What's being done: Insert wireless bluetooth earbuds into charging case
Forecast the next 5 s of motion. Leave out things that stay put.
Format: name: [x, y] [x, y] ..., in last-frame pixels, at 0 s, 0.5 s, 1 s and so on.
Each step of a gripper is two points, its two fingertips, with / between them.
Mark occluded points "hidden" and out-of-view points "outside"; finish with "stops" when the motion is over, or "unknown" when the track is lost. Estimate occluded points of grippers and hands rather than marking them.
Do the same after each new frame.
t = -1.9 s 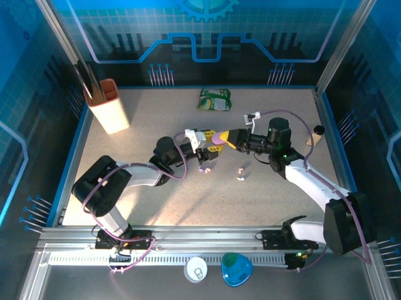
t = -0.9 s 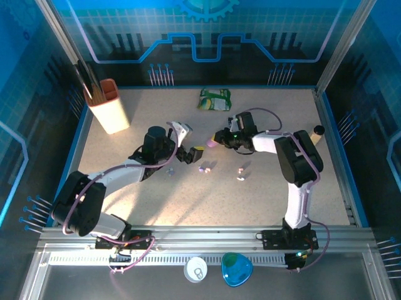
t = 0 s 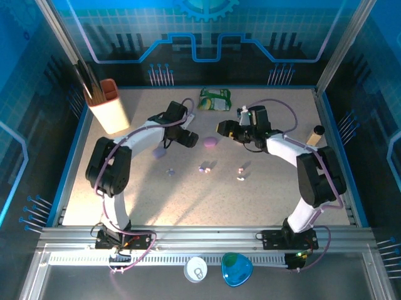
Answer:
pink charging case: hidden hidden hidden [189, 138] [196, 139] [203, 140] [209, 141] [211, 137] [212, 130] [212, 126] [212, 124]
robot's left gripper: [177, 131]/[192, 140] [176, 133]/[188, 140] [178, 135]/[184, 139] [185, 136]/[190, 141] [203, 141]/[207, 148] [206, 139]/[210, 146] [207, 138]/[210, 146] [202, 132]/[212, 150] [200, 122]/[210, 140] [210, 120]/[217, 136] [212, 119]/[218, 132]
robot's right gripper: [220, 127]/[230, 132] [225, 134]/[236, 138] [225, 136]/[237, 139] [222, 132]/[233, 135] [212, 134]/[221, 137] [212, 136]/[219, 139] [213, 136]/[217, 138] [217, 137]/[219, 138] [218, 127]/[219, 129] [220, 119]/[219, 121] [220, 119]/[219, 121]

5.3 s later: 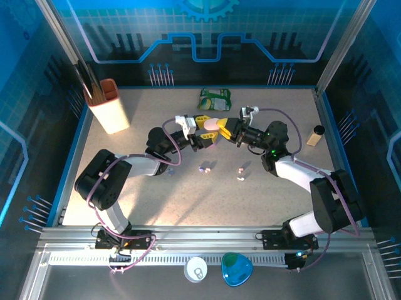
pink charging case: [212, 124] [212, 124] [212, 124] [211, 128] [210, 135] [210, 139] [209, 139] [208, 138] [205, 136] stops
robot's left gripper: [213, 120]/[218, 132] [213, 121]/[217, 131] [214, 122]/[217, 130] [214, 123]/[217, 131] [212, 136]/[214, 143] [212, 137]/[213, 145] [212, 140]/[213, 147] [212, 140]/[213, 148] [208, 138]/[209, 145] [205, 135]/[207, 142] [204, 136]/[206, 144]
robot's right gripper: [220, 120]/[219, 122] [220, 120]/[219, 122] [219, 120]/[219, 122] [221, 119]/[220, 127] [213, 129]/[225, 124] [212, 140]/[227, 129] [214, 131]/[229, 122] [213, 133]/[227, 124] [236, 131]/[250, 129] [237, 152]/[251, 155] [237, 161]/[250, 166]

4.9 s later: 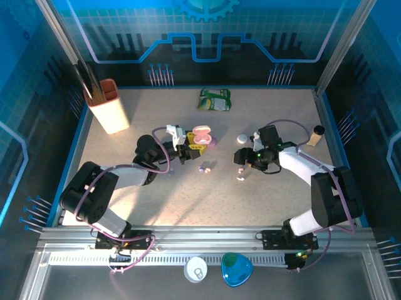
pink charging case: [202, 135] [201, 136] [199, 134] [192, 129] [190, 128] [189, 128] [183, 128] [176, 127] [176, 127] [177, 128] [180, 131]
robot's left gripper: [204, 136]/[206, 144] [204, 137]/[206, 144] [203, 136]/[205, 143] [193, 130]/[196, 137] [193, 130]/[195, 137] [191, 130]/[194, 136] [189, 130]/[192, 137] [176, 126]/[181, 132] [176, 126]/[181, 132] [176, 127]/[182, 132] [181, 132]/[185, 138]
robot's right gripper: [238, 159]/[251, 164] [233, 163]/[246, 168] [228, 159]/[240, 163] [232, 157]/[247, 158] [228, 162]/[242, 163] [230, 165]/[244, 166] [233, 163]/[249, 158] [238, 167]/[246, 162] [237, 168]/[244, 163] [240, 166]/[243, 164] [242, 164]/[245, 163]

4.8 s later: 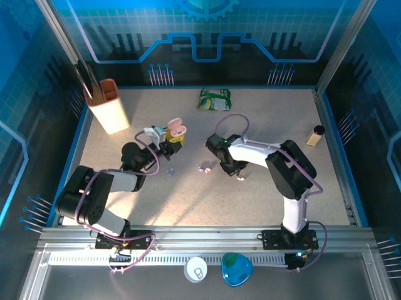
pink charging case: [177, 128] [186, 136] [197, 142] [203, 148] [203, 148] [203, 148] [199, 144] [194, 139] [189, 137] [187, 135] [182, 130]
pink earbud: hidden hidden hidden [214, 154] [208, 153] [205, 152] [202, 147] [197, 142] [193, 139] [191, 138] [186, 133]
robot's left gripper: [178, 129]/[183, 134] [188, 137]/[191, 143] [200, 144]/[202, 151] [205, 149]/[206, 156] [205, 150]/[206, 157] [205, 150]/[206, 157] [203, 146]/[205, 153] [197, 140]/[199, 148] [190, 136]/[193, 143] [190, 136]/[193, 143] [181, 129]/[185, 135]
robot's right gripper: [240, 165]/[243, 164] [242, 164]/[245, 164] [236, 155]/[238, 156] [217, 152]/[219, 151] [209, 148]/[211, 147] [208, 149]/[211, 147] [209, 149]/[218, 145] [219, 153]/[229, 154] [207, 166]/[216, 169] [200, 161]/[209, 164] [202, 157]/[211, 158]

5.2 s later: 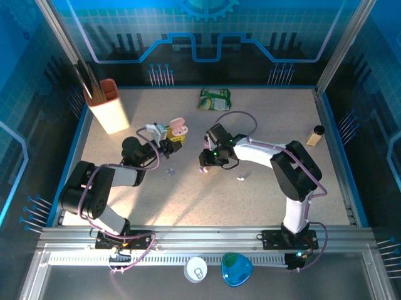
pink charging case: [179, 127] [179, 128] [179, 128] [179, 128] [179, 129] [179, 129] [179, 129] [173, 127] [173, 129] [174, 130] [185, 134]
pink earbud: [183, 130] [183, 130] [183, 130] [183, 131] [183, 131] [184, 132] [183, 131] [177, 130] [177, 131] [179, 132] [189, 136]
pink earbud: [206, 170] [215, 169] [225, 168] [233, 168] [236, 170] [237, 169] [237, 169] hidden hidden hidden hidden
robot's left gripper: [180, 129]/[184, 134] [180, 130]/[184, 135] [180, 130]/[184, 135] [180, 130]/[184, 136] [180, 130]/[184, 136] [181, 131]/[185, 136] [180, 130]/[184, 136] [174, 129]/[179, 134] [174, 130]/[179, 135] [175, 130]/[179, 136] [187, 136]/[190, 142]
robot's right gripper: [204, 161]/[211, 161] [206, 165]/[211, 165] [209, 166]/[213, 166] [235, 165]/[238, 164] [234, 168]/[241, 165] [231, 166]/[238, 163] [235, 160]/[242, 157] [235, 164]/[241, 160] [236, 169]/[240, 166] [236, 168]/[239, 165] [228, 155]/[232, 154]

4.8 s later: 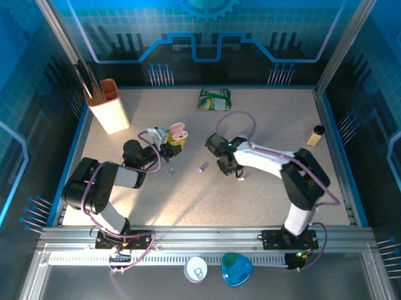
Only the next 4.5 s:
pink charging case: [179, 132] [195, 136] [201, 141] [203, 143] [203, 144] [203, 143] [203, 143] [203, 143] [204, 140] [206, 139]
pink earbud: [183, 134] [199, 139] hidden hidden hidden hidden [206, 144] hidden hidden hidden
robot's left gripper: [180, 133]/[184, 139] [196, 137]/[199, 143] [202, 142]/[206, 149] [204, 144]/[207, 151] [204, 144]/[207, 151] [204, 142]/[207, 150] [204, 142]/[207, 149] [203, 141]/[207, 148] [204, 138]/[208, 145] [203, 135]/[207, 144]
robot's right gripper: [234, 164]/[238, 163] [214, 144]/[218, 144] [201, 143]/[204, 143] [201, 144]/[204, 145] [202, 144]/[206, 144] [202, 139]/[208, 139] [196, 127]/[203, 127] [207, 131]/[217, 131] [205, 135]/[211, 139] [205, 135]/[207, 137]

